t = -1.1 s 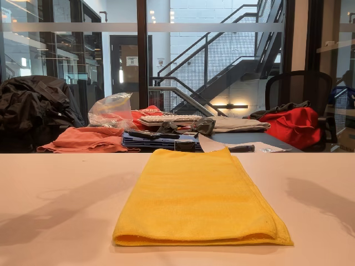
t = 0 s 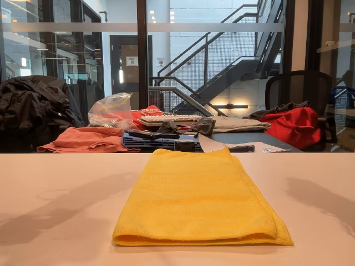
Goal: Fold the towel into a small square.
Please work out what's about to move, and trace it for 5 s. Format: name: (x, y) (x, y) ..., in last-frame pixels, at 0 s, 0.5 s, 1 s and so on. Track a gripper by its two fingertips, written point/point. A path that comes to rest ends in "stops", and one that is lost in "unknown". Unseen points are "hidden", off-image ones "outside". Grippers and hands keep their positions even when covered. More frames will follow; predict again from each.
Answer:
left gripper: outside outside outside outside outside outside outside outside (87, 30)/(90, 24) (103, 110)/(111, 105) (106, 210)/(123, 210)
right gripper: outside outside outside outside outside outside outside outside outside (289, 19)/(288, 12) (318, 35)/(316, 27)

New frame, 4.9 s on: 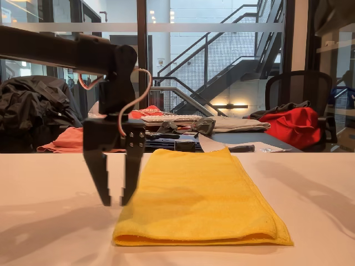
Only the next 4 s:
yellow towel: (198, 199) (197, 200) (201, 202) (196, 213) (190, 213) (175, 186) (177, 181) stops
left gripper: (107, 205)/(124, 205) (101, 230)/(119, 230) (123, 239)/(133, 237) (119, 222)/(130, 222) (127, 175)/(138, 175) (121, 140)/(126, 138) (121, 152)/(125, 150) (123, 159)/(154, 141) (113, 55)/(135, 35)
right gripper: (318, 35)/(316, 27) outside outside outside outside outside outside outside (328, 11)/(326, 6)

